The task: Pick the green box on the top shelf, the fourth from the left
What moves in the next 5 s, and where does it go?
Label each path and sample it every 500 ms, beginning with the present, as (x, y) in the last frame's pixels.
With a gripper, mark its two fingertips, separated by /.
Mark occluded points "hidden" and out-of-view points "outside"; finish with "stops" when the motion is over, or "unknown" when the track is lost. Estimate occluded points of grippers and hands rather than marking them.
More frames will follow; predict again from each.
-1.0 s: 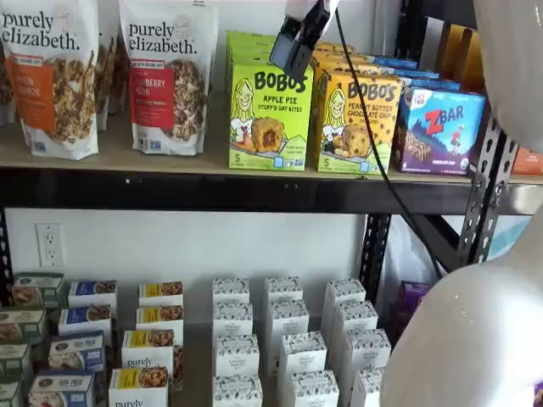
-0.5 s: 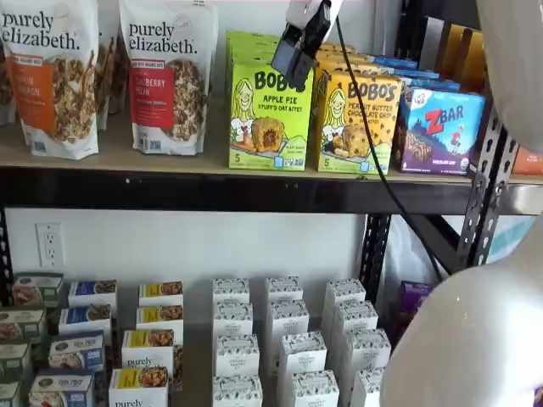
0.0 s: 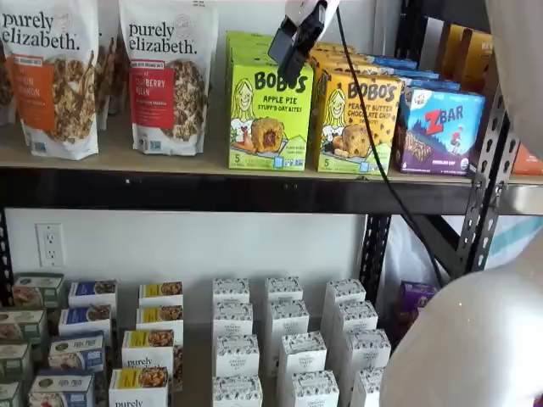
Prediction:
black two-finger gripper: (291, 86)/(283, 76) (281, 72)/(275, 63) (283, 75)/(277, 66) (286, 84)/(281, 75) (289, 92)/(284, 83) (290, 99)/(285, 89) (290, 105)/(285, 93) (287, 105)/(283, 93) stops

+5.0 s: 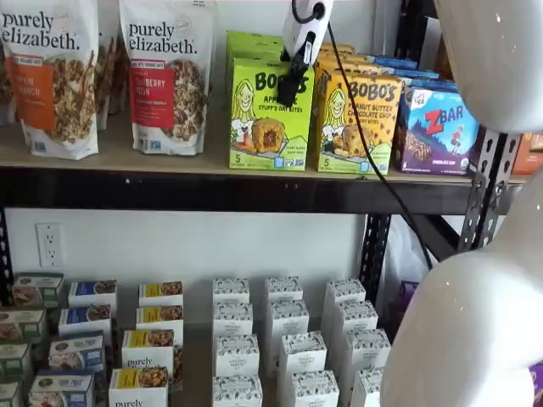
green Bobo's apple pie box: (271, 114) (271, 114) (270, 114) (270, 112) (270, 111) (272, 108) (277, 102) (287, 98) (302, 98) (313, 104) (319, 114)
black two-finger gripper: (285, 105)/(282, 94) (285, 105)/(282, 94) (284, 104)/(281, 93) (284, 103)/(281, 93) (284, 102)/(281, 92) (286, 98)/(283, 88) (293, 91)/(289, 81) (304, 86)/(300, 76) (320, 86)/(314, 76) (332, 93)/(326, 83) (337, 103)/(331, 93)

